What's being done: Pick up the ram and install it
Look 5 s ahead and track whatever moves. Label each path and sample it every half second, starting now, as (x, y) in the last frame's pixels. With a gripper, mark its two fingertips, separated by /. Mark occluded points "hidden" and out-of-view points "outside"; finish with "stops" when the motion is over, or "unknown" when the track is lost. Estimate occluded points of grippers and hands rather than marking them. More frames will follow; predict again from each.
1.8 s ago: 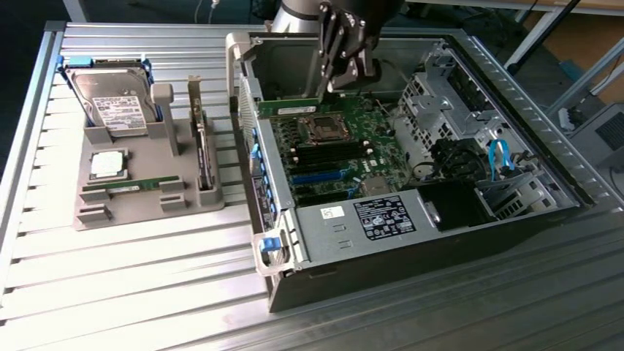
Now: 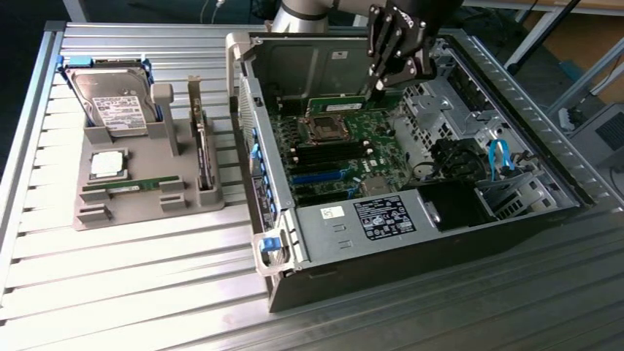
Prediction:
green RAM stick: (353, 102) (352, 99) (350, 95) (349, 92) (346, 87) (343, 81) (342, 84) (341, 88) (341, 91) (342, 93) (352, 92)
black robot gripper: (370, 101)/(369, 98) (367, 98)/(366, 94) (365, 94)/(364, 90) (363, 90)/(362, 86) (360, 85)/(359, 81) (356, 79)/(355, 75) (354, 82)/(353, 78) (353, 86)/(352, 82) (353, 89)/(352, 85) (355, 91)/(354, 87) (364, 90)/(363, 86)

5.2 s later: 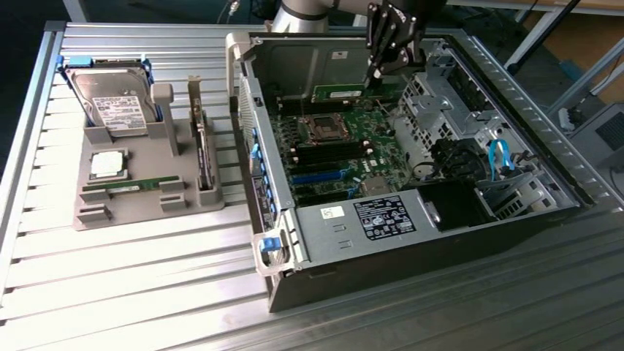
green RAM stick: (356, 92) (356, 92) (356, 93) (355, 94) (355, 94) (354, 95) (353, 97) (351, 102) (350, 107) (348, 112) (346, 115)
black robot gripper: (368, 90)/(367, 86) (368, 91)/(367, 87) (367, 92)/(366, 88) (367, 93)/(366, 89) (367, 93)/(366, 89) (366, 94)/(365, 90) (365, 97)/(364, 93) (363, 101)/(362, 97) (361, 106)/(360, 102) (358, 111)/(357, 107) (356, 114)/(355, 110)

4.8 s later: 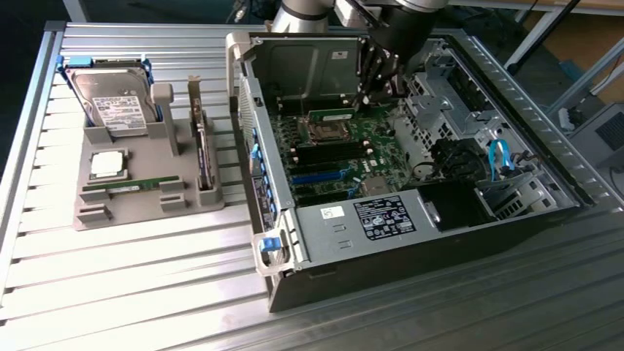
green RAM stick: (346, 114) (345, 117) (343, 121) (341, 127) (340, 131) (339, 134) (338, 136) (337, 138) (336, 141) stops
black robot gripper: (357, 113)/(356, 109) (355, 116)/(354, 112) (353, 120)/(352, 116) (351, 126)/(350, 122) (350, 130)/(349, 126) (349, 133)/(348, 129) (348, 135)/(347, 131) (346, 137)/(345, 133) (346, 140)/(345, 136) stops

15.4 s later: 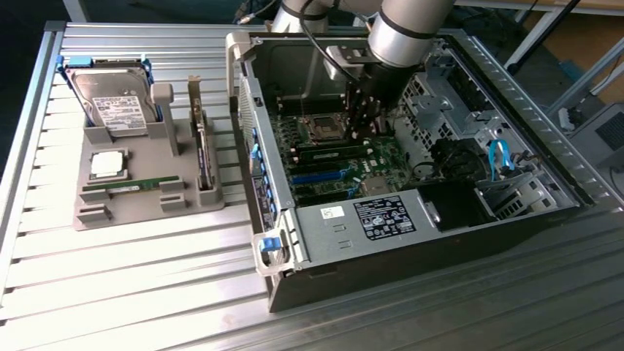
black robot gripper: (347, 145)/(345, 137) (350, 140)/(348, 132) (352, 135)/(350, 127) (354, 130)/(352, 122) (356, 125)/(354, 118) (358, 121)/(356, 113) (360, 116)/(358, 108) (361, 110)/(359, 102) stops

